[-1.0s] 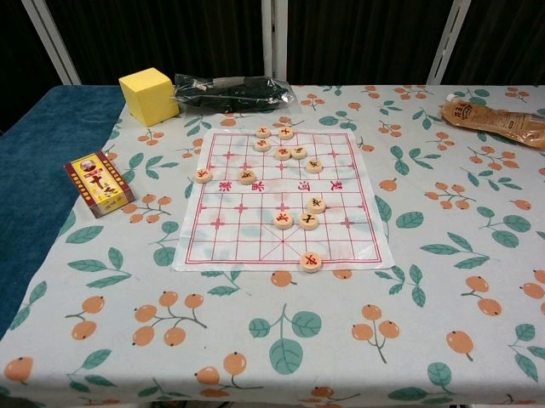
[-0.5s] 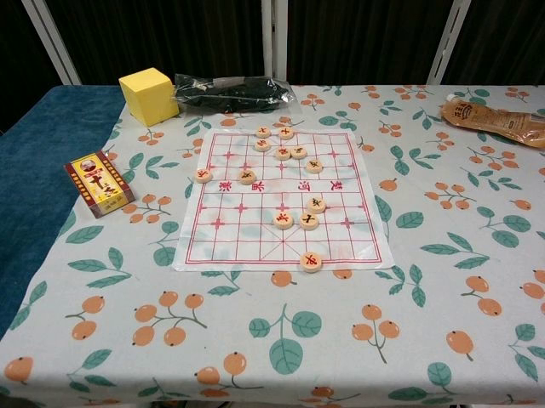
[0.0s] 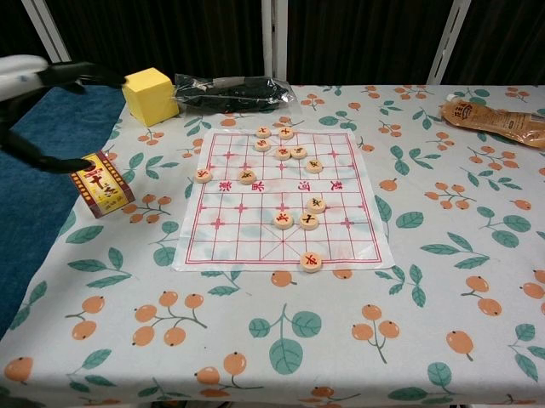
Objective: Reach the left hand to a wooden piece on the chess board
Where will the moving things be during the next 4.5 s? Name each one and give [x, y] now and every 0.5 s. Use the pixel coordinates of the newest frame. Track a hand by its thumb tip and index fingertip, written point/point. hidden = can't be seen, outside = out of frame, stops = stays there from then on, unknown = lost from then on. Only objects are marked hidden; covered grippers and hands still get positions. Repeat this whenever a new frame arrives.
round wooden chess piece with black character: [247, 177] [247, 177] [247, 177] [247, 177] [247, 177] [246, 178] [245, 178] [244, 167] [241, 165] [244, 168]
robot hand: [92, 164]/[126, 82] [227, 178]/[261, 114] [237, 187]/[253, 152] [235, 185]/[248, 160] [238, 188]/[249, 168] [244, 189]/[252, 172] [247, 184]/[251, 171] [245, 174]/[249, 161] [244, 171]/[247, 158] [246, 166]/[261, 126]

